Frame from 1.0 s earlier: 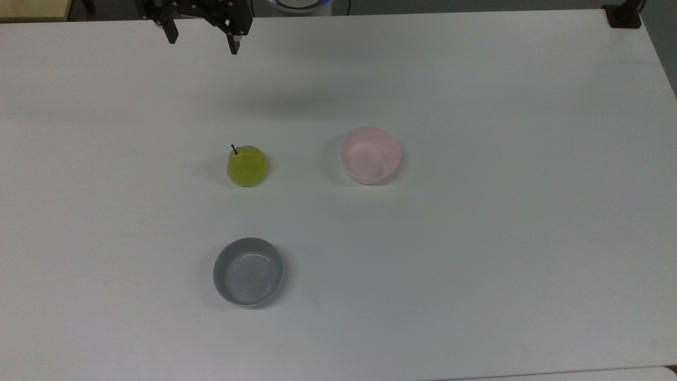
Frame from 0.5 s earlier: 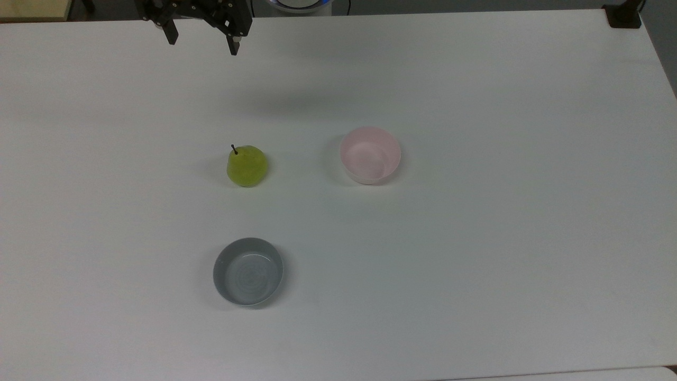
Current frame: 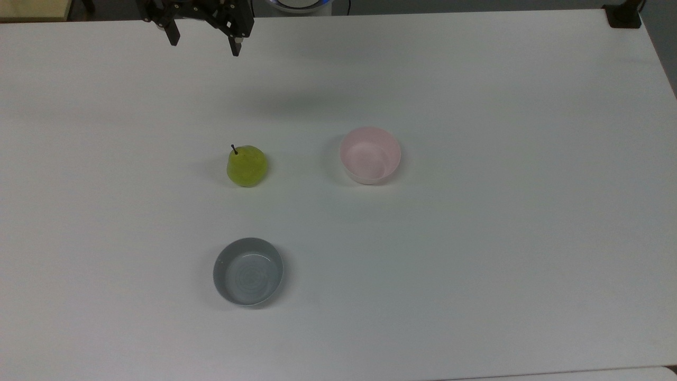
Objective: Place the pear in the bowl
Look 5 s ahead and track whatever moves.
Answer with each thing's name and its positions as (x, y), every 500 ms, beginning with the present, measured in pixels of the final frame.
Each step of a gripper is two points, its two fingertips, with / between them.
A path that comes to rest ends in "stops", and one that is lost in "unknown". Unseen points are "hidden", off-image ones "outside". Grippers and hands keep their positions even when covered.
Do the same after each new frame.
green pear: (248, 166) (248, 166) (248, 166) (248, 166) (247, 166) (242, 163) (238, 131) (261, 117) (346, 113) (367, 118) (366, 143)
black robot gripper: (175, 45)/(236, 56) (190, 72)/(250, 81) (220, 127)/(276, 131) (219, 159)/(270, 160) (226, 164)/(266, 163) (222, 162)/(262, 161) (215, 129)/(261, 127) (238, 116)/(284, 112) (325, 113)/(369, 106) (347, 118)/(388, 110) (348, 143)/(387, 134)

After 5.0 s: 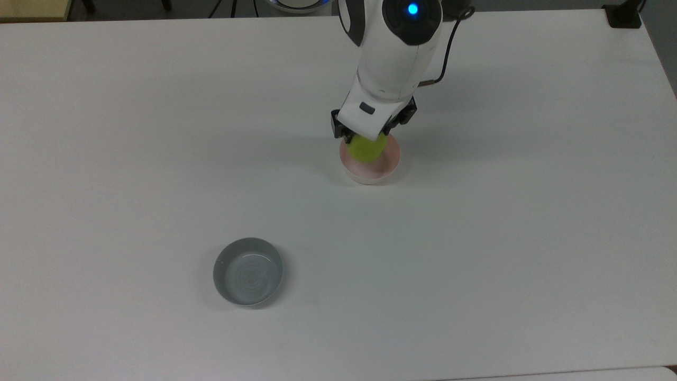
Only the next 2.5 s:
green pear: (366, 143) (367, 152) (372, 159) stops
black robot gripper: (348, 143)/(387, 134) (349, 152)/(387, 144) (347, 153)/(392, 144) (348, 153)/(396, 144) (333, 127)/(388, 121) (274, 92)/(336, 91)

